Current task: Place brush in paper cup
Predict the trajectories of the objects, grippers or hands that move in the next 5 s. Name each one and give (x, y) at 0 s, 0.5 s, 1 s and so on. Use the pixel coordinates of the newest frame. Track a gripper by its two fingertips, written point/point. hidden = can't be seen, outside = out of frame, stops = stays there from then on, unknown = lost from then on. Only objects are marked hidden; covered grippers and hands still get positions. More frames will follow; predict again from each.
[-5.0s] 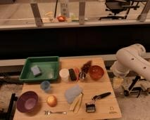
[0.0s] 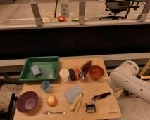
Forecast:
robot's right gripper: (116, 94)/(104, 79) (115, 95)/(103, 80) (115, 95)/(103, 80) (115, 95)/(103, 81) (115, 95)/(102, 81) (114, 96)/(102, 82) (113, 96)/(101, 83) (112, 96)/(100, 84) (111, 96)/(100, 84) (111, 97)/(99, 85) (107, 101)/(94, 89)

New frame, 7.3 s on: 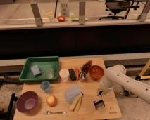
black-handled roller brush: (101, 97) (100, 95) (99, 93) (99, 92) (100, 93) (101, 93) stops
robot's right gripper: (99, 92)/(98, 92) (100, 90)/(96, 88) (104, 90)/(93, 85) (102, 88)/(93, 84) (98, 85)/(95, 84) (99, 85)/(91, 82) (100, 84)/(90, 81) (104, 87)/(89, 81) (104, 90)/(89, 83) (102, 92)/(92, 86) (99, 90)/(97, 89)

